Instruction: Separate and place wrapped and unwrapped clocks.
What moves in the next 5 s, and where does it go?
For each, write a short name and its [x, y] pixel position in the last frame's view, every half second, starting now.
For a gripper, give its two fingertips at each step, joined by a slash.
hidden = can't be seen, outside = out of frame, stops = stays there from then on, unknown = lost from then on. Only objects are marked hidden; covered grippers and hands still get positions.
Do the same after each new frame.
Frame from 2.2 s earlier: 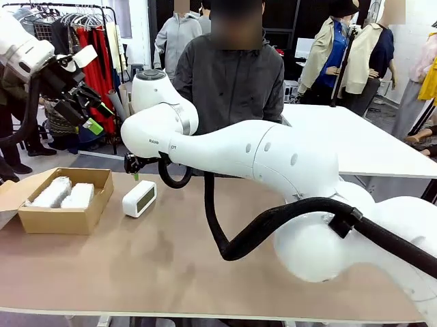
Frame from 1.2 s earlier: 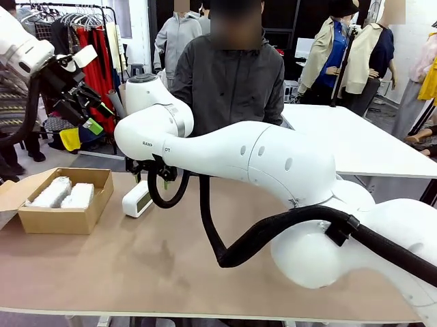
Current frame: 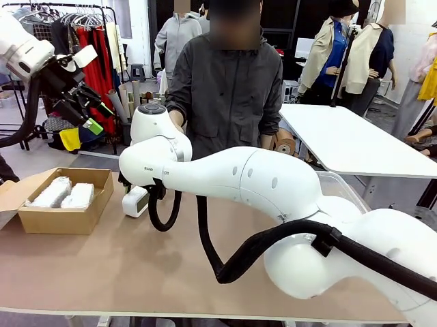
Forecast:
white digital clock: [139, 199] [140, 199] [140, 199] [142, 196] [155, 184] [182, 160] [215, 134] [247, 115] [279, 97] [316, 147] [344, 186]
robot's right gripper: [151, 203]/[127, 192] [150, 206]/[128, 193] [150, 207]/[128, 194] [147, 203]/[135, 196] [160, 188]/[146, 183] [189, 168]/[173, 167] [229, 127]/[211, 131] [259, 96]/[241, 100] [287, 99]/[270, 103] [331, 150]/[313, 152] [345, 181]/[327, 182]

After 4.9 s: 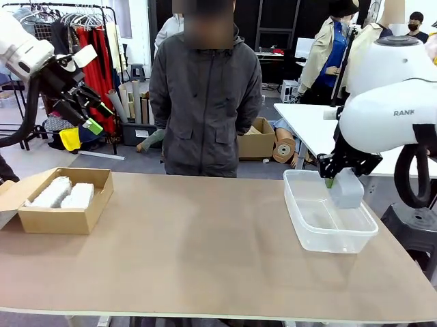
white digital clock: [345, 188] [339, 177] [340, 178] [340, 178] [337, 181] [333, 185] [330, 192] [326, 202] [322, 212] stops
robot's right gripper: [347, 184]/[329, 184] [342, 174]/[324, 175] [342, 174]/[324, 176] [342, 175]/[324, 176] [325, 176]/[308, 176] [331, 184]/[315, 183] [342, 199]/[327, 198] [335, 208]/[320, 208] [326, 214]/[311, 213] [328, 215]/[312, 214] [337, 209]/[311, 208]

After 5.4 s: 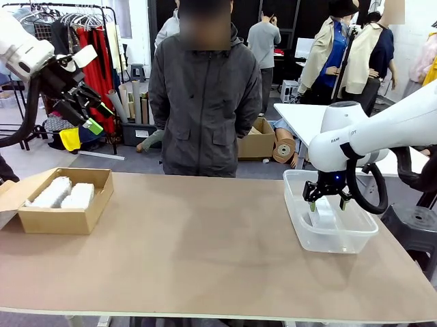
robot's right gripper: [341, 208]/[313, 209] [342, 209]/[314, 210] [339, 206]/[312, 208] [327, 182]/[305, 187] [313, 175]/[304, 180] [299, 151]/[300, 154] [296, 135]/[303, 137] [300, 127]/[311, 137] [300, 129]/[305, 142] stops

